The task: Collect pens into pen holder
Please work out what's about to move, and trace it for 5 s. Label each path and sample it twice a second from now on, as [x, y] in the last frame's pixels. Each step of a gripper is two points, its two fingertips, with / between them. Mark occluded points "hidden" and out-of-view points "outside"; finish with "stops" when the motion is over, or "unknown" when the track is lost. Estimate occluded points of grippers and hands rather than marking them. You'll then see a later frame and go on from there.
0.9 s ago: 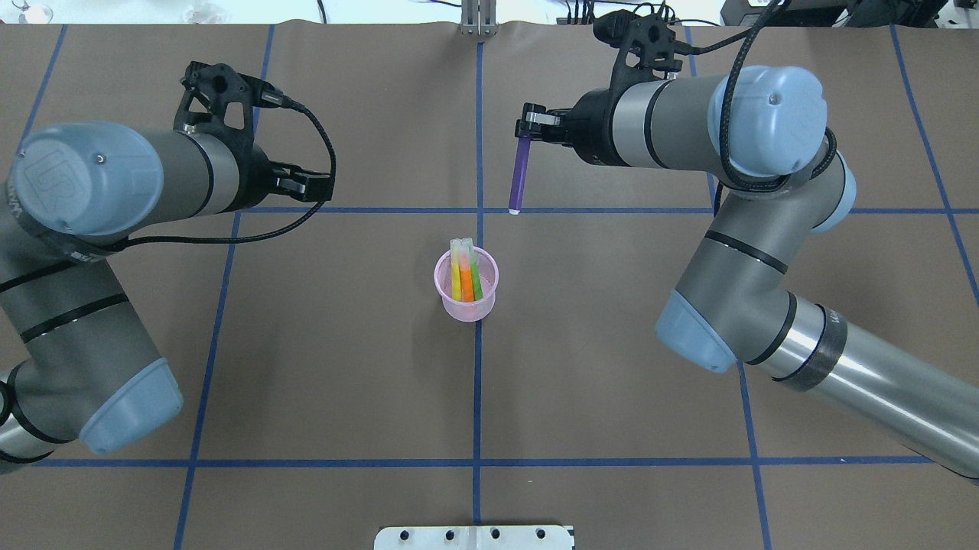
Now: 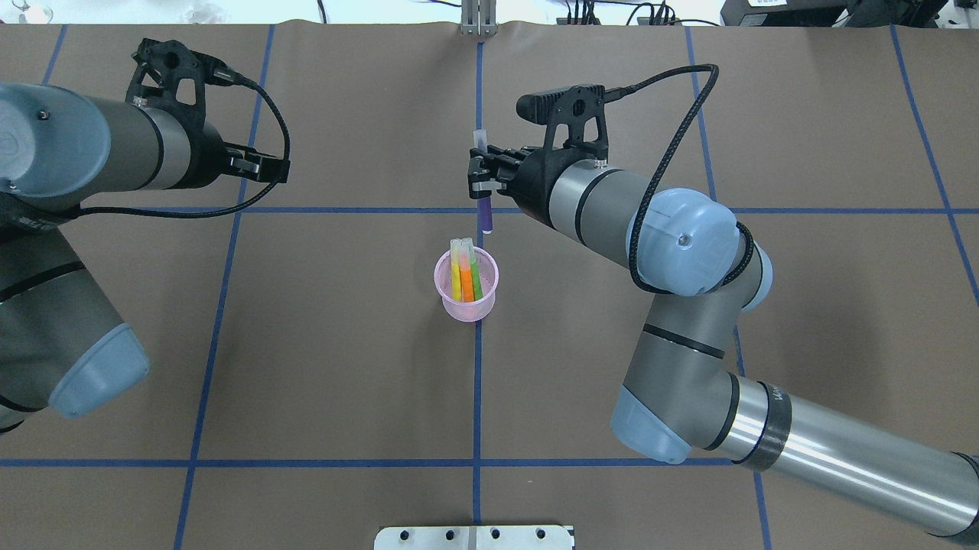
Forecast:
purple highlighter pen: [483, 183] [479, 209] [476, 233] [476, 253] [477, 270] stops
robot's left gripper: [218, 147]/[282, 166] [212, 148]/[277, 166] [212, 148]/[276, 166] [212, 149]/[276, 168] [211, 149]/[275, 167] [164, 142]/[228, 162] [75, 128]/[140, 162] outside/[29, 137] outside/[4, 141] outside outside
robot's right gripper: [472, 158]/[483, 155] [465, 191]/[476, 188] [462, 210]/[473, 206] [461, 228]/[472, 224] [446, 228]/[486, 215] [467, 203]/[531, 193] [615, 167]/[683, 165] [784, 153]/[851, 146] [852, 168]/[921, 164] [918, 163]/outside outside

